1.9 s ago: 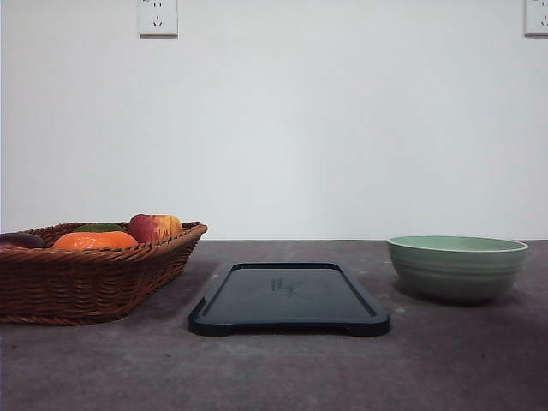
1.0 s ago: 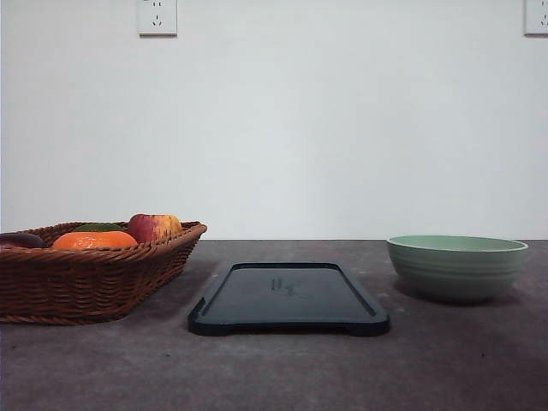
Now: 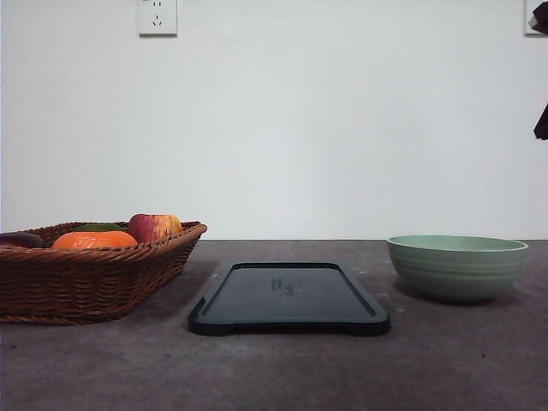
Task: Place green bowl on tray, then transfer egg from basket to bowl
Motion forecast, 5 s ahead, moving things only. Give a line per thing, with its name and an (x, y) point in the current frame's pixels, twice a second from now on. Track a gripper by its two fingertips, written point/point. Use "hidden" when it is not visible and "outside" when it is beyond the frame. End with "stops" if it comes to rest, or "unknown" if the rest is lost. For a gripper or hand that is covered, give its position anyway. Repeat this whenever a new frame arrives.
green bowl: (457, 269) (457, 269) (457, 269) (457, 269) (458, 268) (453, 260) (360, 240) (285, 234) (285, 263) stops
robot's right gripper: (513, 133)/outside (524, 129)/outside (507, 164)/(545, 173) (498, 243)/(532, 251) (515, 259)/(515, 259) (447, 172)/(447, 172) (338, 201)/(338, 201) (325, 245)/(327, 245) (309, 224)/(328, 227) (315, 181)/(333, 186) (394, 171)/(414, 176)

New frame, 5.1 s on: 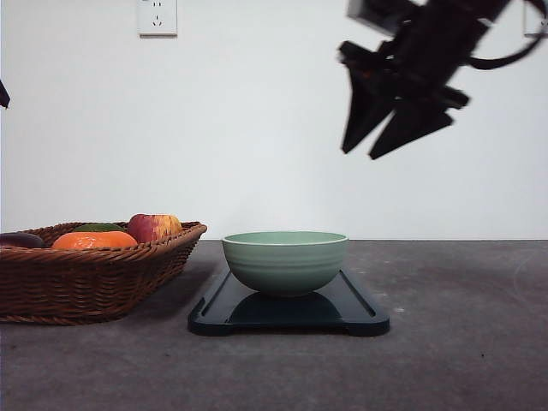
brown egg: hidden hidden hidden hidden hidden hidden hidden hidden (121, 202) (191, 154) (242, 183)
robot's left gripper: outside outside (16, 142)/(49, 129) (67, 217)/(99, 212) (72, 264)/(104, 262) (76, 271)/(107, 270) (80, 274)/(106, 272) (81, 274)/(103, 273) (99, 206)/(120, 205) (234, 125)/(253, 117) (268, 168)/(288, 162)
robot's right gripper: (344, 154)/(363, 159) (461, 176)/(484, 180) (473, 162)/(496, 166) (473, 162)/(496, 165) (472, 161)/(495, 164) (471, 158)/(493, 161) stops

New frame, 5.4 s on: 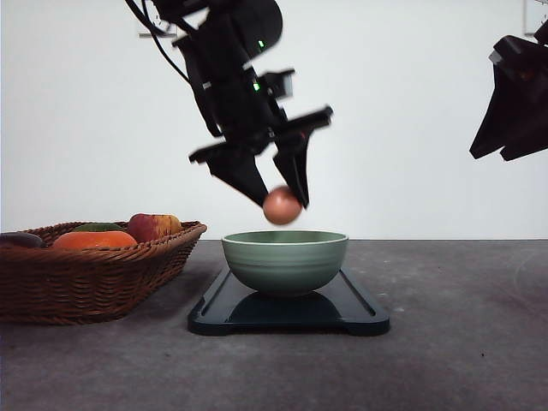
brown egg: (282, 206) (287, 252) (288, 253) hidden hidden hidden hidden hidden hidden hidden hidden
robot's left gripper: (287, 212)/(307, 208) (291, 264)/(311, 263) (291, 265)/(312, 264) (283, 275)/(316, 275) (285, 222)/(318, 219) (279, 132)/(311, 123) (215, 127)/(246, 118) (97, 136)/(131, 128) outside/(32, 135) (10, 137)/(10, 137) outside
robot's right gripper: (470, 156)/(492, 159) (469, 156)/(492, 159) (469, 156)/(492, 159) (469, 156)/(492, 159) (469, 156)/(492, 159) (469, 156)/(492, 159) (469, 156)/(492, 159) (469, 156)/(492, 159) (464, 155)/(486, 159) (466, 150)/(467, 150) (465, 150)/(467, 150)

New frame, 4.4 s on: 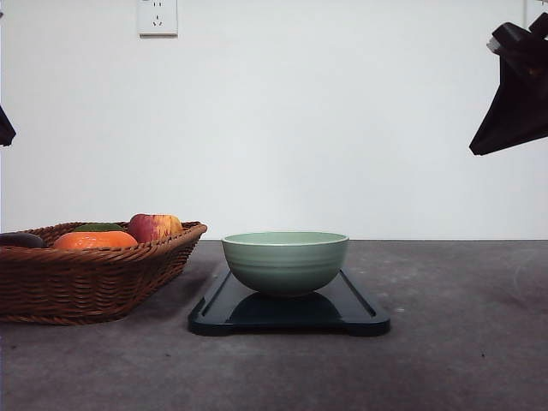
robot's left gripper: (10, 137)/(10, 137) (7, 137)/(7, 137) outside outside outside stops
robot's right gripper: (467, 153)/(469, 153) (465, 150)/(467, 150) (465, 149)/(467, 150) (465, 149)/(467, 150) (465, 149)/(467, 150) (539, 114)/(540, 114) outside stops

